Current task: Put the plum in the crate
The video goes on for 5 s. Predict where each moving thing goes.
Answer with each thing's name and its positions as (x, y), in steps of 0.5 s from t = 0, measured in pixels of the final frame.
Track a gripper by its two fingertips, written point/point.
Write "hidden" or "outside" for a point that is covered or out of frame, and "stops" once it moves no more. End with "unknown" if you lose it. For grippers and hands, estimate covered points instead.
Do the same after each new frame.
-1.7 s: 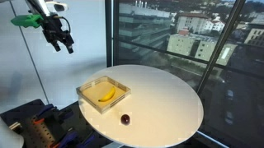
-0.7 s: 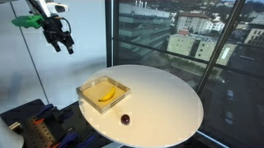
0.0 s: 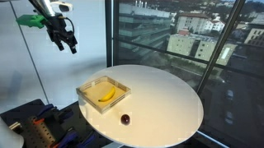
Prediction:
gripper: (74, 54)/(63, 51) (77, 55)/(66, 51) (81, 57)/(70, 52) (86, 60)/(76, 54) (94, 64)/(84, 58) (100, 69)/(91, 63) (104, 74)/(95, 67) (108, 78)/(99, 70) (111, 81)/(102, 72) (115, 86)/(107, 77) (121, 92)/(112, 83)

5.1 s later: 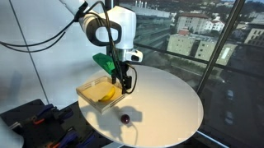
gripper: (123, 94)/(114, 84) (124, 95)/(115, 86) (124, 95)/(115, 86) (125, 94)/(116, 85) (129, 95)/(120, 86) (129, 100)/(120, 91) (128, 105)/(120, 95) (127, 107)/(119, 97) (129, 113)/(121, 102) (130, 116)/(122, 105) (131, 118)/(123, 107)

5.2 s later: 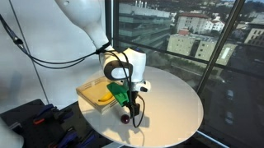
dark purple plum: (125, 119) (125, 119) (125, 119) (125, 119) (125, 119) (125, 119) (125, 119) (126, 120) (126, 120) (126, 118) (128, 113)
gripper: (131, 118)/(123, 107) (132, 118)/(124, 107) (131, 119)/(123, 109) (130, 120)/(122, 109) (131, 120)/(123, 110) (131, 122)/(123, 112) (130, 124)/(122, 113) (128, 123)/(124, 117) (128, 123)/(124, 117) (128, 120)/(124, 114) (130, 115)/(125, 109)

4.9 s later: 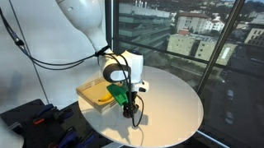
dark purple plum: (127, 114) (130, 109) (130, 105) (130, 101) (130, 96) (129, 91) (128, 87) (126, 84) (124, 81) (123, 79) (121, 77)
gripper: (130, 116)/(125, 110) (132, 111)/(127, 106) (133, 108)/(128, 102) (133, 103)/(127, 97) (132, 97)/(127, 91) (132, 91)/(126, 86) (131, 90)/(125, 85) (129, 87)/(123, 82) (127, 83)/(121, 79) (125, 79)/(119, 76) (124, 78)/(118, 74)

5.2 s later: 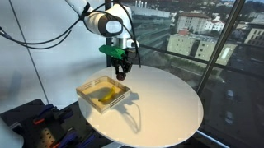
dark purple plum: (121, 76) (118, 76) (115, 75) (114, 76) (114, 77) (115, 78) (115, 81) (115, 83) (115, 87) (116, 88) (115, 92)
gripper: (124, 77)/(117, 74) (121, 77)/(114, 74) (118, 76)/(111, 74) (116, 77)/(110, 74) (117, 78)/(110, 75) (118, 79)/(112, 77) (118, 81)/(112, 79) (118, 84)/(112, 82) (118, 88)/(112, 85) (118, 89)/(112, 86) (119, 89)/(113, 87)

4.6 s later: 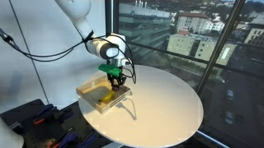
dark purple plum: (116, 88) (114, 93) (113, 96) stops
gripper: (119, 89)/(113, 86) (119, 89)/(113, 87) (122, 90)/(111, 85) (122, 91)/(112, 86) (124, 91)/(114, 86) (124, 89)/(115, 84) (122, 86)/(113, 80) (121, 84)/(113, 78) (121, 81)/(112, 74) (120, 77)/(111, 72) (117, 74)/(108, 68)

